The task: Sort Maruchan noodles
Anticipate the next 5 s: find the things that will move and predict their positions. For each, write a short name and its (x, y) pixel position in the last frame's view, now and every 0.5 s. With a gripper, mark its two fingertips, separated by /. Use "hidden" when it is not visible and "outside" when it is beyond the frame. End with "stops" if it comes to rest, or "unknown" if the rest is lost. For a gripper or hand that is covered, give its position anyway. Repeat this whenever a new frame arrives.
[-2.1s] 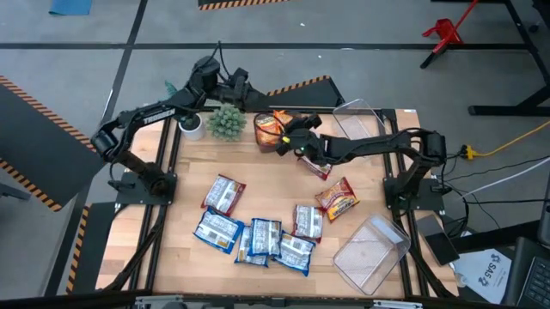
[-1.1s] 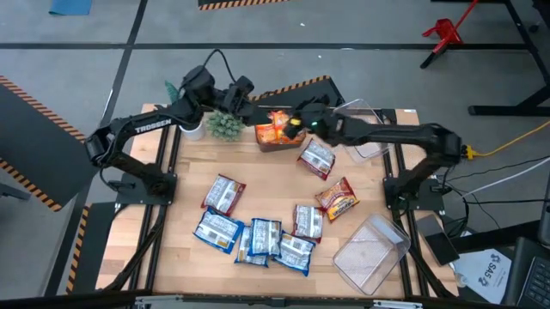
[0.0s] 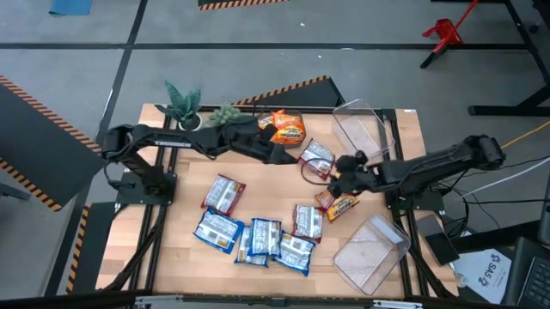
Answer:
dark red Maruchan noodle packet: (316, 159) (315, 157) (315, 155) (314, 154) (311, 164) (310, 171) (304, 174) (300, 172) (298, 169) (297, 155) (307, 132)
robot's left gripper: (292, 163)/(298, 163) (293, 159)/(300, 159) (290, 152)/(296, 152) (290, 154)/(295, 154) (289, 150)/(288, 158) (290, 157)/(285, 174) (293, 160)/(286, 177) (300, 160)/(293, 178) (300, 162)/(295, 176) (299, 160)/(298, 168) (303, 128)/(305, 133)
robot's right gripper: (327, 174)/(336, 163) (315, 178)/(321, 165) (316, 168)/(323, 157) (317, 166)/(318, 165) (317, 176)/(317, 176) (317, 175)/(317, 175) (310, 177)/(310, 177) (303, 175)/(303, 175) (302, 174)/(302, 174) (305, 167)/(306, 164) (348, 141)/(352, 137)

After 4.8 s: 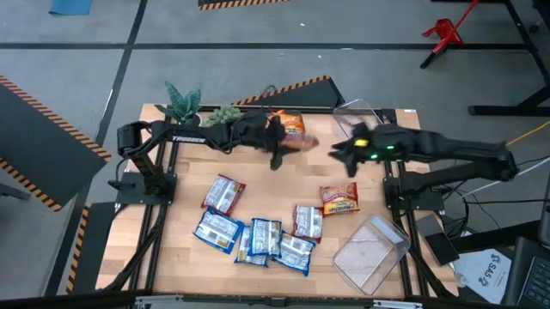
dark red Maruchan noodle packet: (297, 142) (323, 117) (341, 103) (343, 101) (344, 90) (328, 66) (313, 53) (315, 68) (326, 103) (327, 118) (329, 123)
clear plastic container: (362, 131) (362, 131) (362, 131) (362, 131) (362, 131) (362, 131) (354, 134) (342, 139) stops
robot's left gripper: (299, 142)/(300, 149) (324, 119)/(326, 122) (345, 108)/(348, 109) (345, 106)/(349, 107) (350, 103)/(353, 105) (329, 66)/(331, 67) (315, 55)/(317, 57) (310, 65)/(313, 66) (323, 107)/(326, 110) (328, 122)/(332, 124) (329, 125)/(333, 128)
robot's right gripper: (329, 153)/(333, 147) (355, 137)/(360, 134) (355, 137)/(360, 134) (355, 137)/(360, 133) (374, 132)/(383, 131) (352, 130)/(361, 129) (337, 132)/(345, 131) (327, 131)/(335, 129) (379, 112)/(388, 112) (373, 118)/(381, 117) (367, 121)/(375, 120)

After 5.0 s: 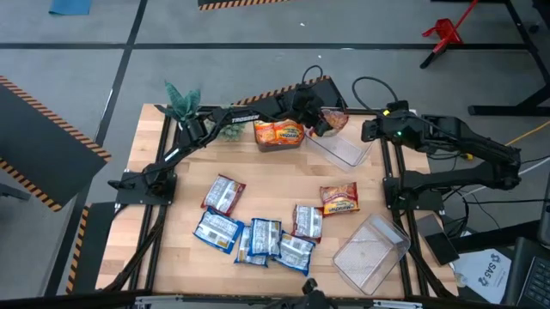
dark red Maruchan noodle packet: (329, 123) (329, 132) (329, 140) stops
red and yellow Maruchan noodle packet: (339, 198) (339, 198) (339, 198) (339, 198) (339, 198) (339, 198) (339, 198) (339, 198) (333, 201) (325, 200) (321, 197)
robot's left gripper: (329, 125)/(333, 128) (329, 104)/(335, 109) (312, 67)/(312, 65) (300, 53)/(297, 52) (299, 55)/(296, 54) (296, 67)/(292, 65) (301, 114)/(296, 113) (300, 128)/(293, 130) (300, 120)/(295, 123) (300, 117)/(295, 121) (291, 113)/(291, 117)
robot's right gripper: (367, 121)/(375, 120) (363, 124)/(371, 122) (331, 144)/(337, 138) (328, 149)/(333, 144) (328, 146)/(332, 140) (325, 143)/(330, 138) (340, 186)/(342, 177) (359, 199)/(370, 195) (344, 199)/(358, 196) (336, 199)/(339, 198) (332, 189)/(332, 189)

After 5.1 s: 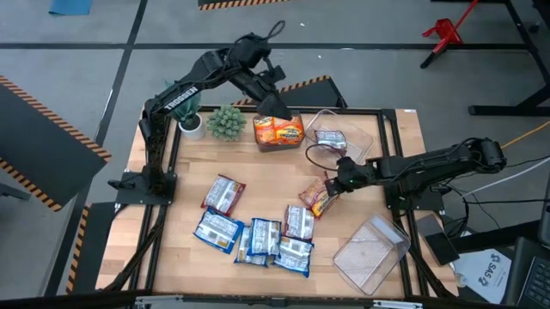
red and yellow Maruchan noodle packet: (320, 197) (317, 191) (316, 191) (313, 192) (312, 188) (312, 188) (309, 189) (305, 189) (306, 188) (305, 187) (304, 179)
robot's left gripper: (290, 116)/(291, 120) (294, 141)/(296, 145) (299, 167)/(299, 175) (302, 173)/(302, 182) (298, 175)/(301, 183) (294, 181)/(298, 186) (295, 184)/(299, 190) (293, 184)/(297, 188) (293, 176)/(297, 179) (294, 178)/(298, 181) (298, 175)/(302, 177)
robot's right gripper: (330, 187)/(330, 187) (325, 182)/(325, 182) (324, 183)/(324, 183) (319, 182)/(319, 182) (328, 187)/(329, 187) (319, 185)/(332, 186) (308, 191)/(320, 192) (313, 192)/(313, 192) (313, 185)/(313, 185) (311, 184)/(311, 184) (311, 179)/(312, 179)

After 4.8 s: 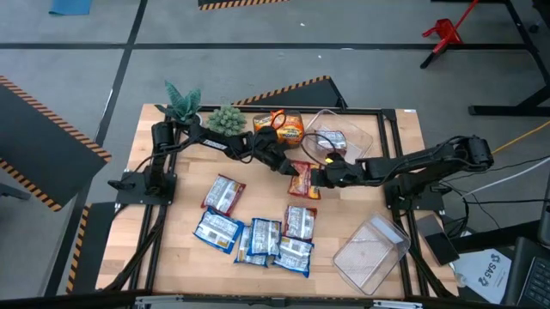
red and yellow Maruchan noodle packet: (304, 179) (303, 178) (302, 178) (306, 169) (326, 143) (331, 121) (337, 124) (342, 135) (346, 146) (350, 153) (349, 151)
robot's left gripper: (295, 174)/(299, 176) (301, 179)/(305, 181) (302, 179)/(305, 180) (303, 174)/(304, 174) (324, 144)/(325, 144) (330, 122)/(332, 123) (339, 125)/(340, 126) (342, 140)/(343, 143) (342, 136)/(343, 143) (334, 113)/(337, 120) (315, 79)/(318, 86)
robot's right gripper: (311, 179)/(311, 179) (309, 177)/(309, 177) (307, 176)/(309, 176) (315, 177)/(321, 176) (345, 152)/(349, 153) (355, 142)/(358, 143) (355, 143)/(358, 143) (352, 144)/(356, 144) (353, 145)/(357, 145) (345, 156)/(353, 155) (344, 151)/(354, 151)

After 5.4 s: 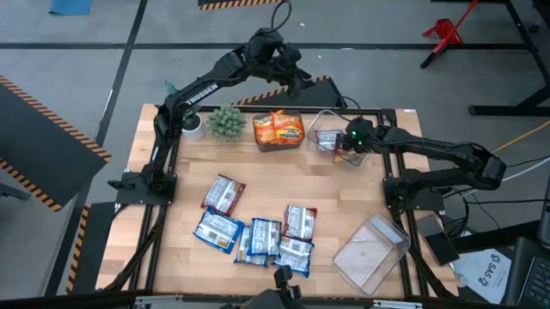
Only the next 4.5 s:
robot's left gripper: (311, 78)/(314, 84) (297, 94)/(301, 100) (292, 104)/(295, 110) (265, 146)/(263, 153) (251, 186)/(251, 196) (259, 219)/(260, 227) (250, 223)/(252, 231) stops
robot's right gripper: (344, 144)/(354, 145) (341, 130)/(352, 129) (331, 140)/(340, 137) (328, 135)/(336, 130) (318, 163)/(323, 154) (295, 210)/(295, 197) (276, 250)/(273, 237) (270, 257)/(268, 235) (270, 253)/(270, 230) (270, 242)/(271, 229)

